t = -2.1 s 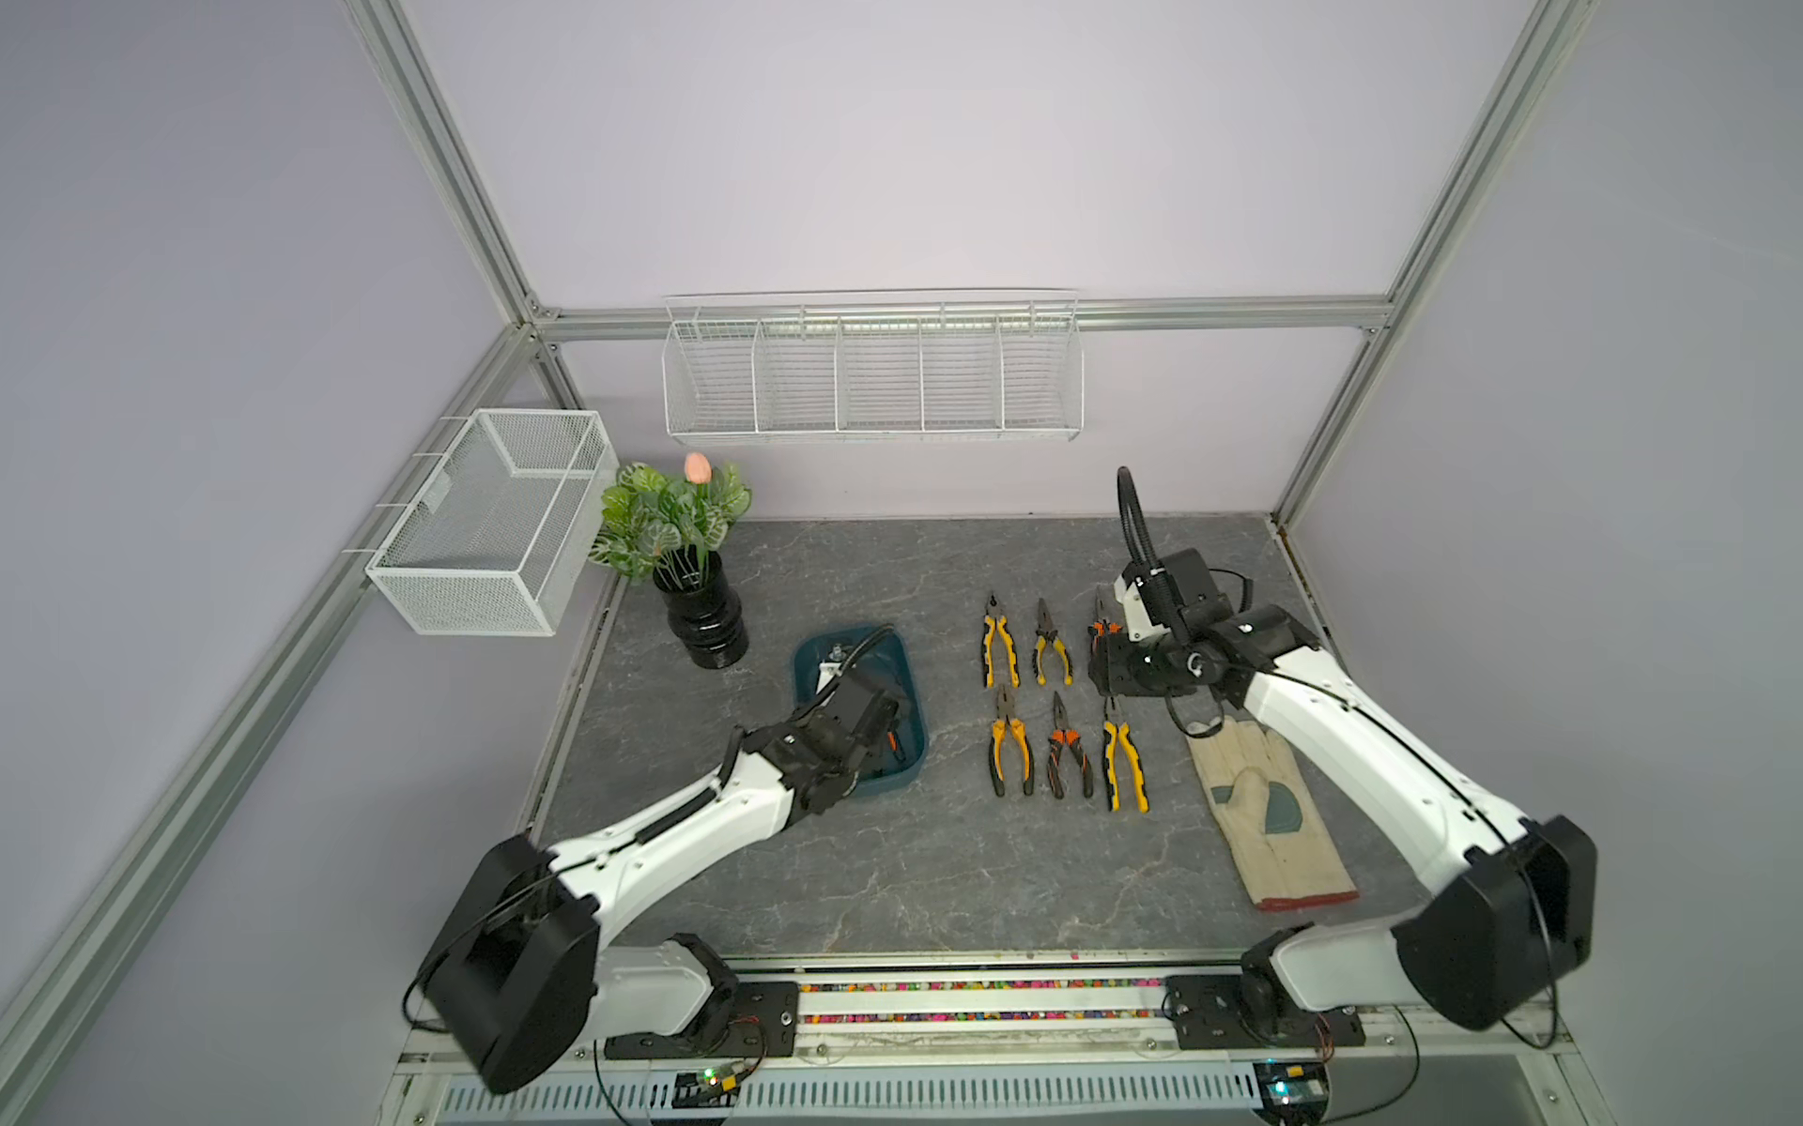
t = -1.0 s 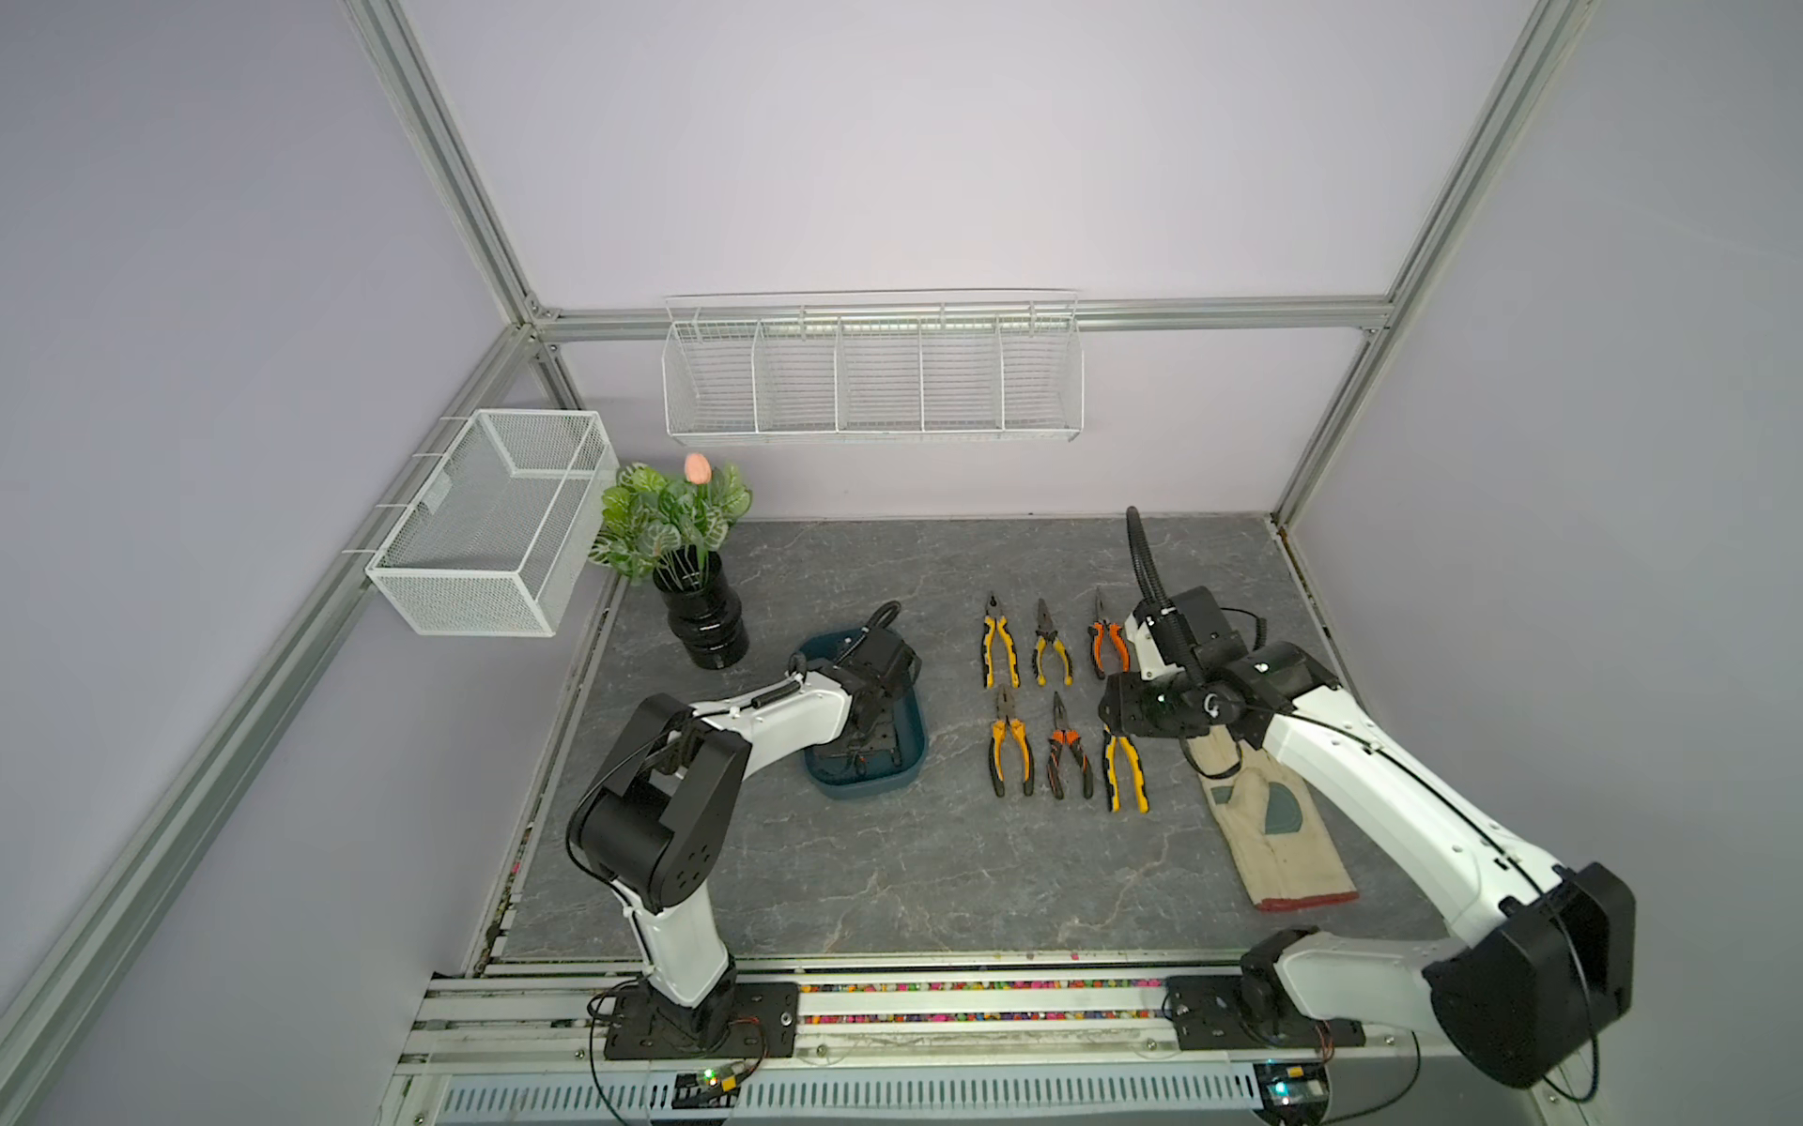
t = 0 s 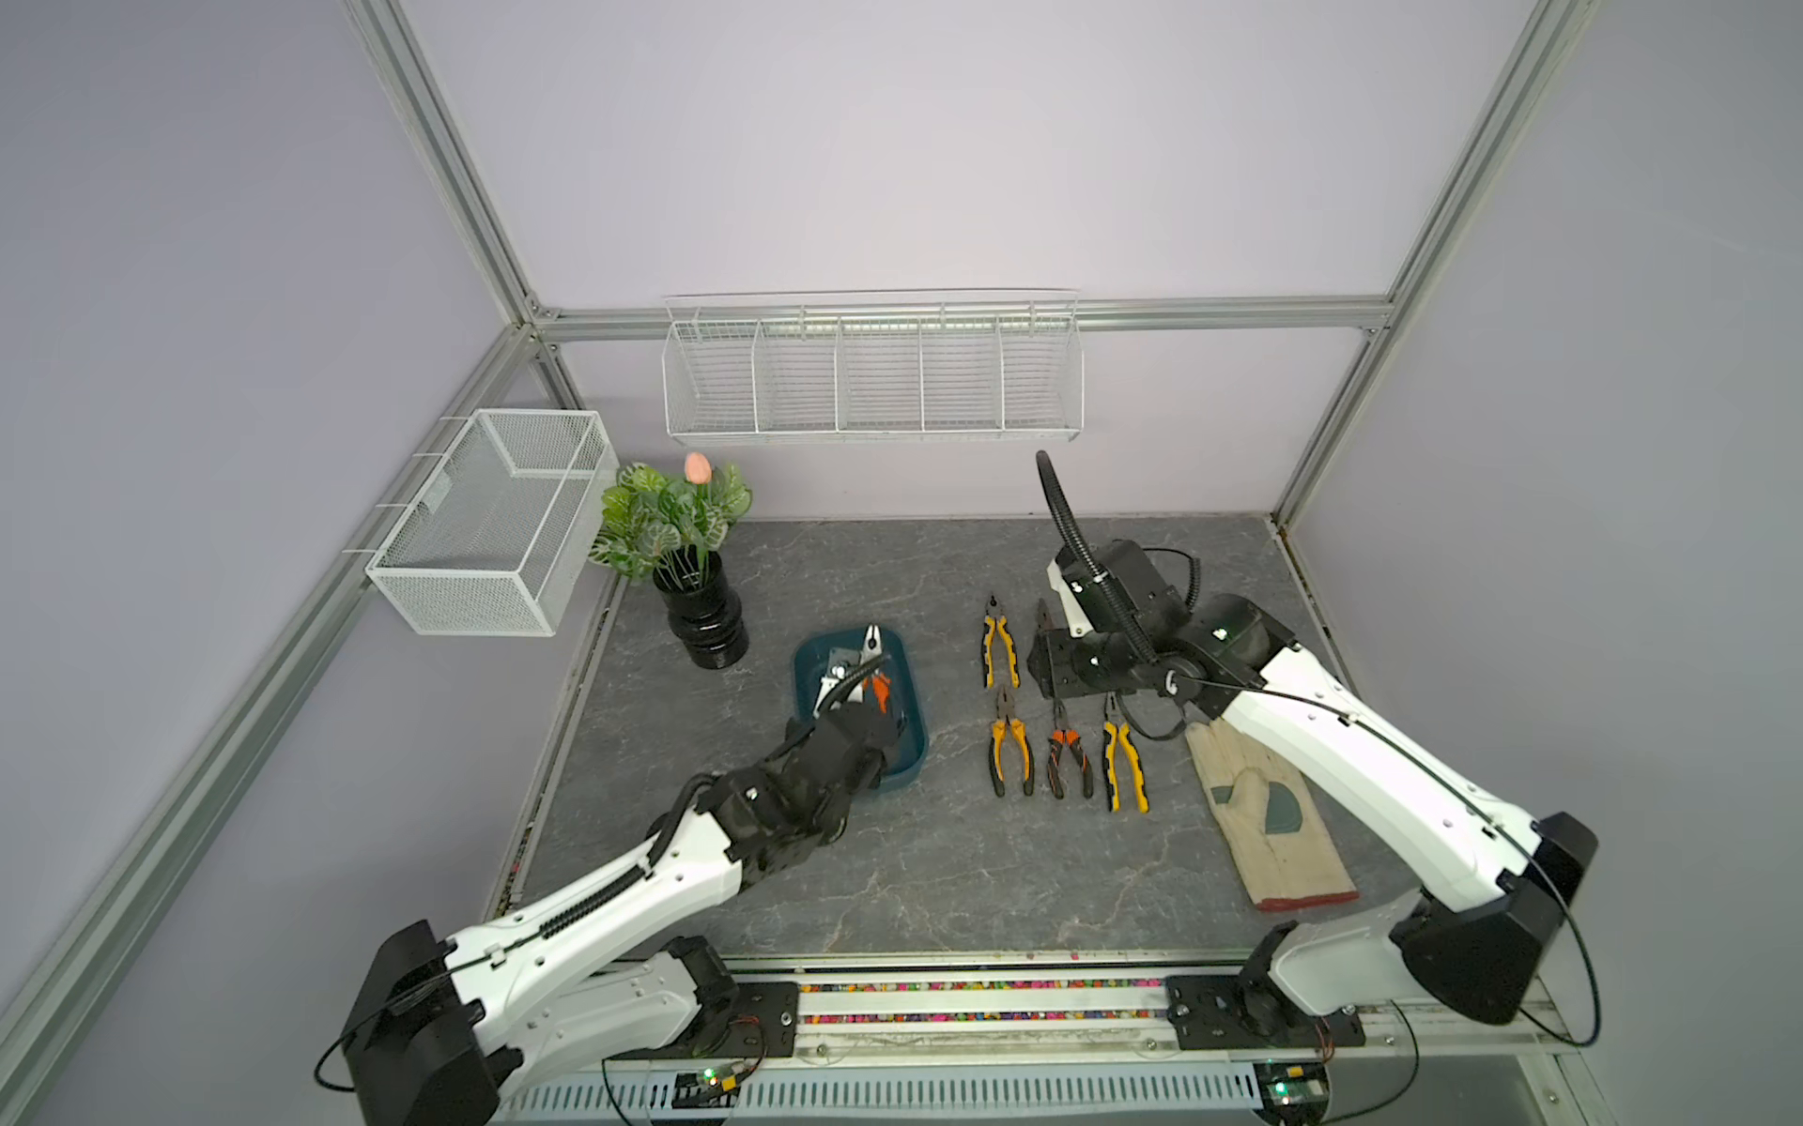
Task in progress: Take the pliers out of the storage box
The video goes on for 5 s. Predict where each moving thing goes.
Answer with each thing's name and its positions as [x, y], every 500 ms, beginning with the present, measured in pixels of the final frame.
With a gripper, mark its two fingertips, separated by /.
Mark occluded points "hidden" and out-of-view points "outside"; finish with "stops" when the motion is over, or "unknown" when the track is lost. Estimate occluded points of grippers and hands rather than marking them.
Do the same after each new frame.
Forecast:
orange-handled pliers: [876, 678] [887, 704] [876, 698] [887, 704] [885, 707] [883, 708] [885, 708] [896, 703] [907, 698] [1046, 682] [1182, 746]
robot's right gripper: [1032, 663]/[1070, 658] [899, 648]/[938, 642] [885, 640]/[927, 631] [878, 618]/[922, 609] [865, 656]/[907, 646] [868, 659]/[893, 658] [868, 663]/[894, 667] [875, 665]/[891, 667] [899, 662]/[915, 663] [1052, 620]/[1069, 620] [1185, 708]/[1200, 712]

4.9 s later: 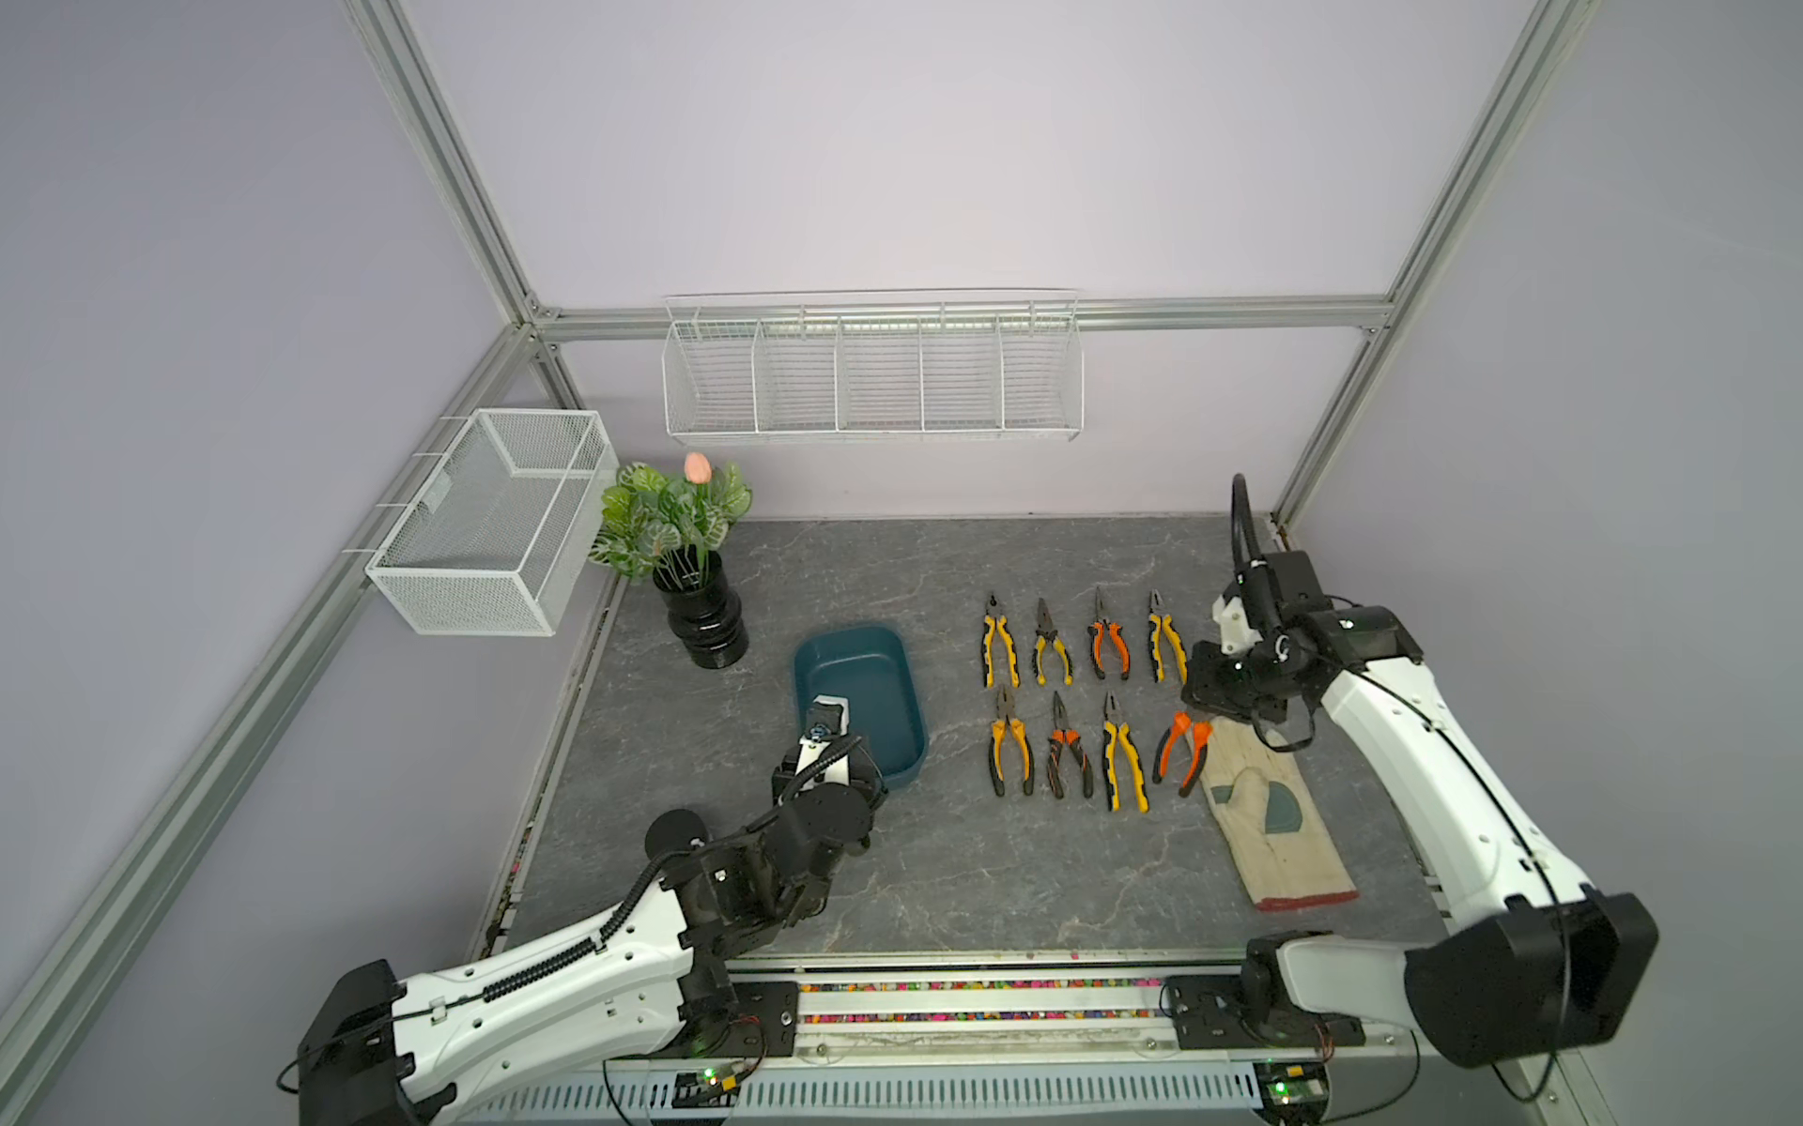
robot's left gripper: [827, 731]/[865, 736] [833, 734]/[869, 740] [835, 735]/[870, 741] [836, 736]/[871, 742] [835, 736]/[870, 742] [832, 735]/[868, 741] [830, 735]/[867, 741] [768, 703]/[848, 696] [713, 704]/[789, 691] [668, 708]/[740, 691] [683, 664]/[752, 654]
robot's right gripper: [1186, 694]/[1201, 698] [1171, 721]/[1186, 724] [1170, 724]/[1184, 727] [1161, 716]/[1175, 718] [1156, 710]/[1169, 712] [1149, 711]/[1171, 714] [1145, 702]/[1171, 706] [1195, 635]/[1265, 644] [1170, 729]/[1233, 724] [1164, 701]/[1224, 697] [1171, 658]/[1231, 656]

